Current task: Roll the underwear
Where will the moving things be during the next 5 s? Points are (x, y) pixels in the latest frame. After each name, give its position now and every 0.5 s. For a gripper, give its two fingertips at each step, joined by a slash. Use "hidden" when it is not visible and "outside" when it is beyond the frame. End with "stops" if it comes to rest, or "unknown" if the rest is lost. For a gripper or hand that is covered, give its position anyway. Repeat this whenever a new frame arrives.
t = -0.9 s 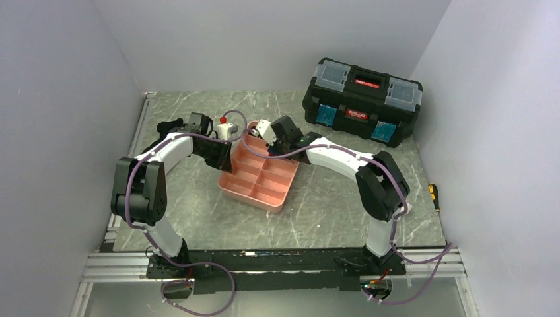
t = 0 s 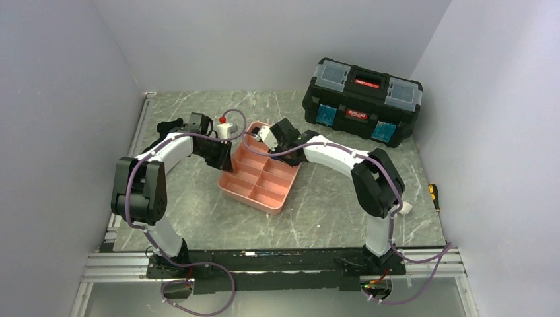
robot's left gripper: (231, 170)/(233, 171) (231, 170)/(233, 171) (231, 170)/(233, 171) (231, 170)/(233, 171) (231, 170)/(234, 171) (231, 170)/(234, 171) (231, 170)/(235, 171) (224, 165)/(240, 172) (209, 145)/(229, 156) (180, 120)/(206, 130) (178, 127)/(205, 135)
robot's right gripper: (289, 160)/(291, 156) (288, 163)/(290, 159) (287, 165)/(290, 159) (285, 164)/(290, 156) (286, 162)/(292, 154) (286, 161)/(292, 153) (287, 150)/(294, 143) (294, 137)/(301, 129) (315, 129)/(325, 120) (334, 130)/(349, 121) (343, 132)/(365, 122)

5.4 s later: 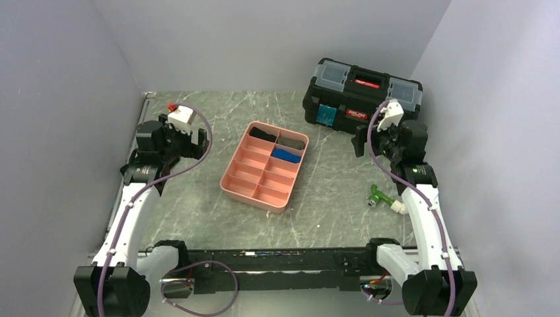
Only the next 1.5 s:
robot's left gripper: (184, 131)/(208, 141) (171, 129)/(198, 137) (157, 135)/(187, 143) (164, 147)/(192, 155)
robot's right gripper: (353, 138)/(378, 131) (354, 138)/(380, 130) (358, 144)/(384, 137) (361, 157)/(388, 150)

